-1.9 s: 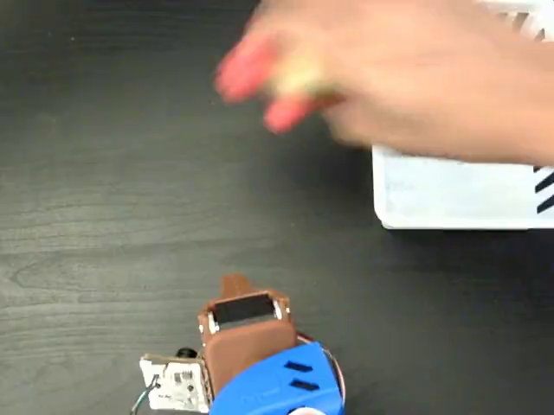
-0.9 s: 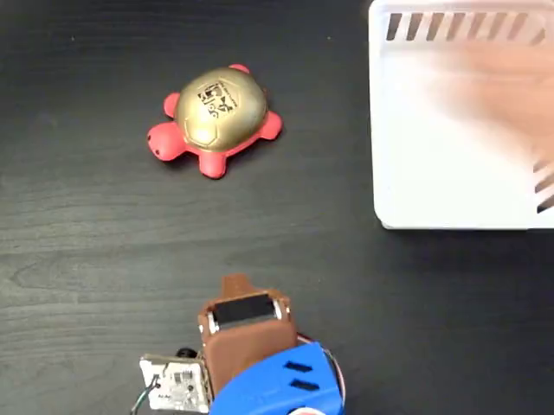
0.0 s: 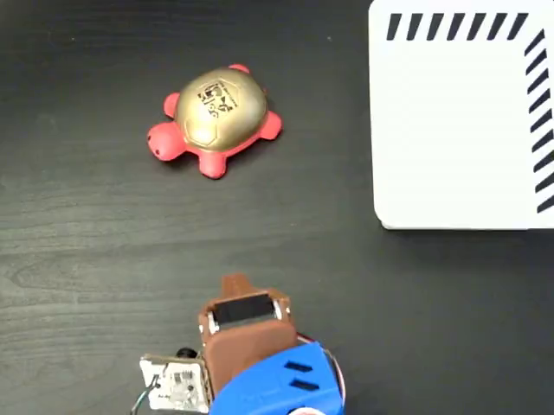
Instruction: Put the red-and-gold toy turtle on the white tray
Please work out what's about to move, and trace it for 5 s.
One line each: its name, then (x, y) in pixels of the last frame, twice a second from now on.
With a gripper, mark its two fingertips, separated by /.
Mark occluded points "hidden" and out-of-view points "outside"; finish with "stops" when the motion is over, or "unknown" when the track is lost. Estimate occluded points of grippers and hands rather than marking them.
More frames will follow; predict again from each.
brown robot gripper: (234, 277)/(238, 287) (234, 277)/(238, 287) (234, 277)/(238, 287) (234, 277)/(238, 287) (234, 277)/(238, 287) (234, 277)/(238, 287) (225, 240)/(229, 251) (214, 177)/(217, 194) (229, 51)/(228, 132) (226, 47)/(233, 163) (220, 66)/(237, 157)

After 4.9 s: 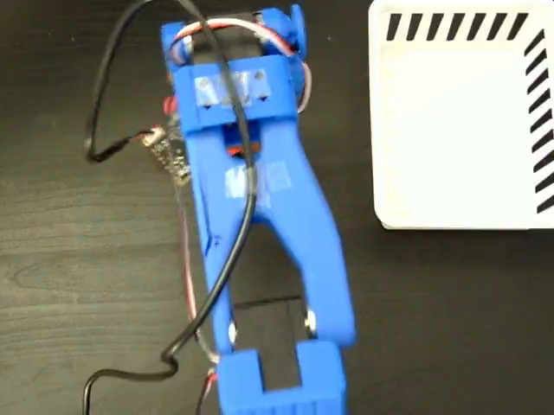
red-and-gold toy turtle: (216, 119) (216, 119) (217, 120) (219, 114) (219, 78) (232, 45) (415, 45) (444, 91) (467, 80) (478, 80) (469, 84)
brown robot gripper: (220, 66)/(237, 157) (218, 70)/(239, 157) (217, 71)/(237, 153) (217, 66)/(235, 141) (217, 35)/(232, 111) (230, 5)/(240, 82) (437, 7)/(421, 85) (461, 53)/(448, 126) (485, 45)/(469, 118) (495, 46)/(478, 118) (486, 48)/(472, 123)

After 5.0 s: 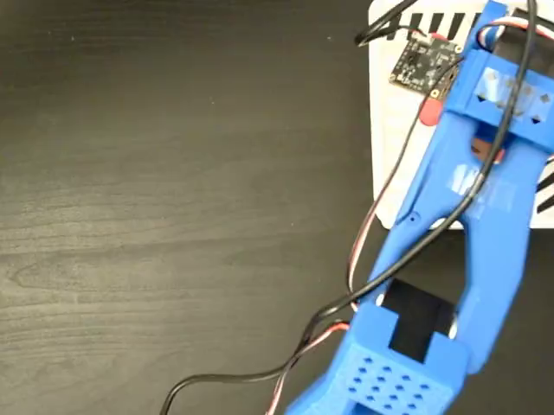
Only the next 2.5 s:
red-and-gold toy turtle: (469, 84) (460, 90) (452, 95) stops
brown robot gripper: (486, 48)/(472, 123) (485, 48)/(474, 138) (483, 41)/(473, 138) (415, 19)/(400, 77) (242, 79)/(245, 95) (229, 228)/(233, 241)

